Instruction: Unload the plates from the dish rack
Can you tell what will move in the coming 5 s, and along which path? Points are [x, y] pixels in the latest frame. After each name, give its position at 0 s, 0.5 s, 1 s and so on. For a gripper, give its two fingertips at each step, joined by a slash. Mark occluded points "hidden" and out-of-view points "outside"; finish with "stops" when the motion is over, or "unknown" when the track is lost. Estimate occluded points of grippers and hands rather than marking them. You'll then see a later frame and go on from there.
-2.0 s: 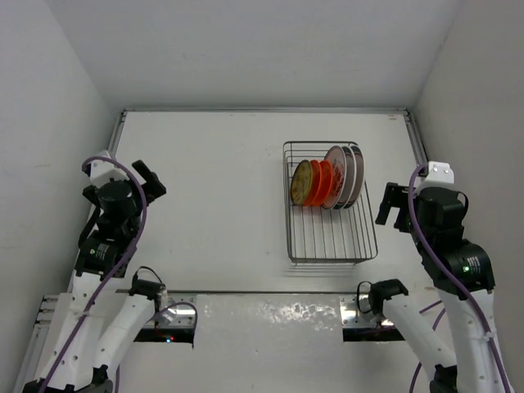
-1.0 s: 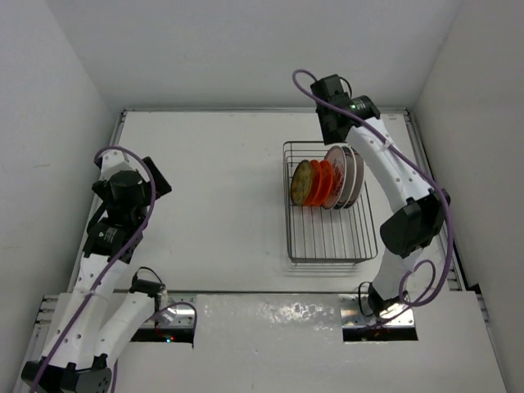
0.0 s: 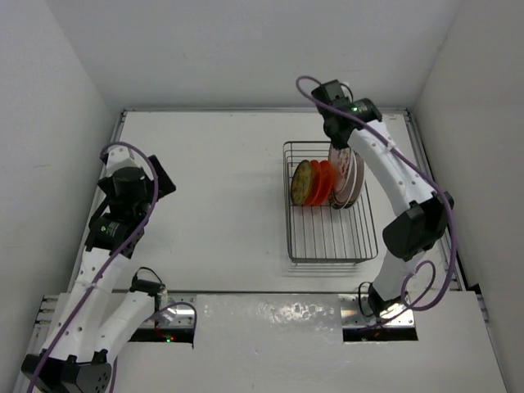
white plate with red characters: [339, 164] [316, 148] [269, 164] [222, 159] [221, 153] stops
green-rimmed white plate: [343, 177] [343, 177] [344, 177] [344, 177] [344, 177] [345, 177] [348, 154] [300, 155] [254, 161] [228, 155] [220, 151]
robot's left gripper: [133, 188]/[163, 174] [220, 159]/[240, 158] [250, 166]/[250, 166] [200, 164]/[200, 163] [199, 165]/[214, 148] [152, 157]/[172, 135] [168, 153]/[190, 141] [217, 146]/[234, 147] [233, 155]/[233, 155] [206, 157]/[206, 157] [198, 154]/[209, 142]
robot's right gripper: [354, 142]/[354, 142] [341, 133]/[341, 133] [292, 150]/[293, 150] [325, 144]/[358, 143] [352, 159]/[367, 154] [356, 158]/[357, 158] [363, 138]/[363, 138] [333, 133]/[333, 133] [286, 137]/[286, 137] [314, 140]/[345, 141] [341, 162]/[373, 158]

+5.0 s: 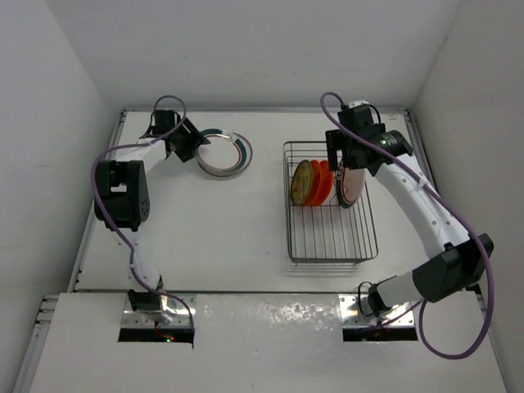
green-rimmed white plate: [350, 177] [352, 172] [354, 167] [299, 160] [265, 152] [225, 142] [225, 150] stops
orange plate: [323, 183] [323, 183] [323, 183] [323, 183] [323, 183] [323, 183] [323, 183] [323, 183] [327, 178] [331, 154] [273, 149]
robot's left gripper: [199, 152]/[208, 143] [190, 159]/[211, 145] [183, 151]/[207, 140] [230, 138]/[246, 140] [245, 150]/[245, 150] [207, 142]/[208, 142] [196, 161]/[216, 147] [169, 159]/[195, 147] [168, 170]/[195, 161] [204, 141]/[223, 137] [250, 150]/[261, 150]
robot's right gripper: [340, 162]/[373, 158] [352, 166]/[372, 161] [366, 159]/[366, 159] [346, 137]/[346, 137] [283, 142]/[291, 143] [319, 148]/[350, 150] [335, 165]/[363, 163] [336, 171]/[346, 170] [338, 172]/[338, 172] [365, 136]/[365, 136] [299, 140]/[299, 140]

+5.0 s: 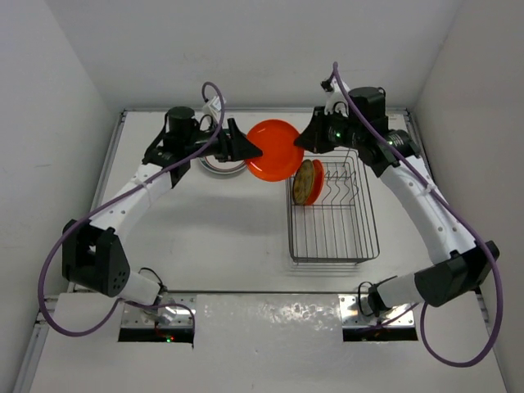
orange plate: [273, 150] [247, 137] [226, 156] [236, 216] [246, 226] [250, 232] stops
orange plate: [313, 183] [313, 183] [313, 183] [313, 183] [311, 182] [313, 183] [313, 183] [324, 166] [312, 155] [260, 176] [248, 217]
robot's left gripper: [251, 152]/[260, 152] [231, 144]/[231, 144] [213, 161]/[213, 161] [217, 228]/[227, 222] [194, 211]/[217, 199] [189, 213]/[214, 203] [189, 215]/[214, 205] [190, 200]/[216, 191] [236, 158]/[253, 156] [247, 164]/[247, 164] [230, 219]/[235, 217]
robot's right gripper: [296, 140]/[296, 140] [300, 141]/[329, 143] [326, 158]/[358, 156] [328, 171]/[352, 169] [324, 175]/[336, 173] [328, 160]/[340, 159] [322, 167]/[330, 167] [332, 158]/[332, 158] [327, 137]/[327, 137] [273, 160]/[294, 156] [306, 169]/[336, 165]

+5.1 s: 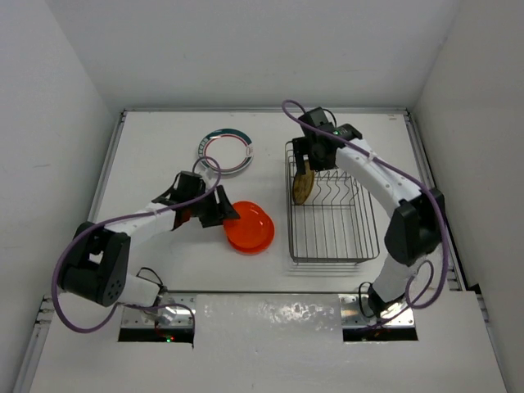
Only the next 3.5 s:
yellow patterned plate: [303, 182] [306, 182] [317, 161] [269, 177] [260, 195] [250, 232] stops
robot's left gripper: [226, 221]/[238, 217] [198, 205]/[223, 197] [214, 176]/[238, 172] [242, 176]/[245, 175] [238, 202]/[238, 202] [214, 222]/[237, 216] [138, 183]/[170, 170] [100, 208]/[133, 191]
robot's right gripper: [308, 170]/[336, 165] [318, 170]/[319, 170] [330, 145]/[330, 145] [277, 160]/[277, 160] [284, 170]/[311, 167] [317, 177]/[348, 173] [369, 198]/[407, 196] [404, 222]/[445, 224]

